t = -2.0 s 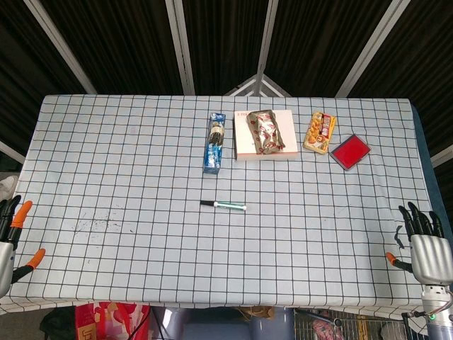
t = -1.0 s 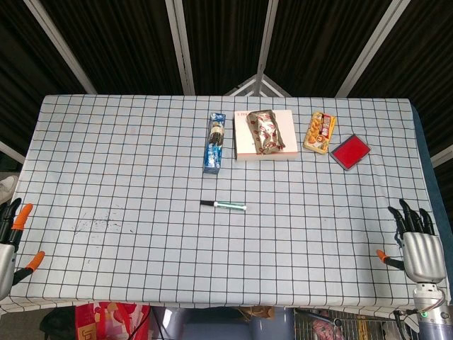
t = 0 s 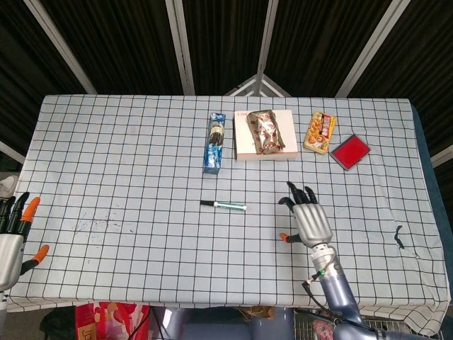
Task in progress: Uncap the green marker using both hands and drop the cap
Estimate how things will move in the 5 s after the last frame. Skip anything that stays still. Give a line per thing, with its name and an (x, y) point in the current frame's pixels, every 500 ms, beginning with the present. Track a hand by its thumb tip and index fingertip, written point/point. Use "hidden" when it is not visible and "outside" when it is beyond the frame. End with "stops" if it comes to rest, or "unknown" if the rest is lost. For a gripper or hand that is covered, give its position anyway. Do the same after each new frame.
green and white marker: (228, 205) (228, 205) (228, 205) (228, 205) (228, 205) (230, 204) (231, 204) (231, 204) (229, 203) (228, 203) (226, 215)
black marker cap: (207, 203) (207, 203) (207, 203) (207, 203) (207, 203) (209, 203) (210, 203) (210, 203) (208, 202) (204, 201) (198, 215)
left robot hand: (47, 246)/(38, 198) (41, 243)/(32, 195) (36, 242)/(26, 193) (35, 241)/(26, 193) (34, 241)/(24, 193) (37, 241)/(28, 193) (40, 241)/(33, 193) (43, 240)/(37, 193) (44, 239)/(38, 192) (49, 237)/(43, 191) (105, 232)/(108, 195)
right robot hand: (280, 234)/(279, 203) (237, 228)/(235, 200) (232, 215)/(231, 196) (228, 212)/(228, 197) (227, 209)/(228, 197) (231, 209)/(232, 199) (236, 209)/(236, 200) (237, 208)/(238, 201) (236, 207)/(236, 200) (233, 206)/(234, 200) (233, 219)/(232, 210)

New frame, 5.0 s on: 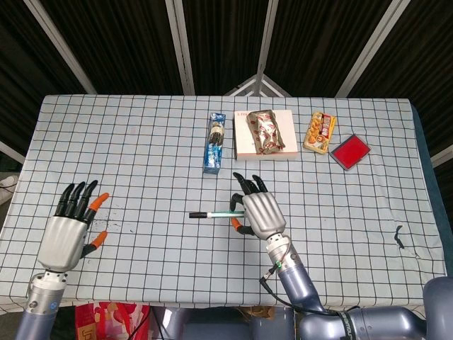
green and white marker: (226, 215) (218, 219) (212, 222) (210, 221) (211, 220) (213, 220) (214, 221) (214, 221) (216, 220) (222, 217) (238, 217)
black marker cap: (198, 215) (189, 220) (183, 223) (181, 222) (182, 222) (184, 222) (185, 222) (185, 222) (183, 220) (173, 220) (132, 225)
left robot hand: (105, 232)/(108, 195) (147, 230)/(151, 202) (156, 227)/(161, 203) (169, 228)/(174, 210) (179, 228)/(182, 215) (183, 226)/(184, 217) (182, 225)/(183, 217) (182, 225)/(182, 217) (180, 225)/(180, 217) (171, 225)/(169, 217) (131, 229)/(128, 222)
right robot hand: (233, 219)/(232, 210) (224, 223)/(224, 215) (219, 226)/(219, 217) (217, 225)/(216, 216) (218, 225)/(218, 216) (220, 225)/(220, 216) (221, 225)/(221, 216) (222, 225)/(221, 216) (224, 224)/(223, 215) (231, 222)/(230, 213) (245, 222)/(245, 214)

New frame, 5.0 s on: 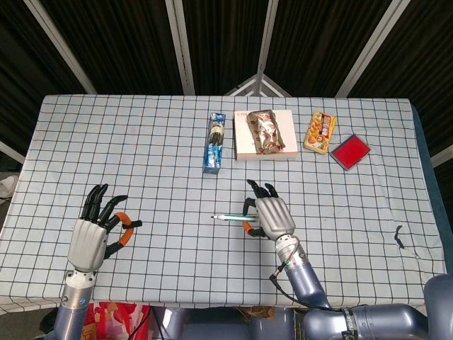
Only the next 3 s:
green and white marker: (238, 217) (234, 226) (234, 227) (236, 228) (238, 227) stops
black marker cap: (132, 225) (154, 221) (156, 219) stops
left robot hand: (131, 229)/(128, 222) (153, 225)/(151, 217) (163, 225)/(163, 210) (165, 225)/(163, 192) (148, 223)/(142, 179) (132, 221)/(123, 175) (121, 220)/(110, 174)
right robot hand: (245, 222)/(245, 214) (242, 229)/(242, 222) (242, 231)/(242, 224) (244, 232)/(244, 224) (245, 230)/(245, 223) (247, 231)/(244, 215) (253, 230)/(250, 200)

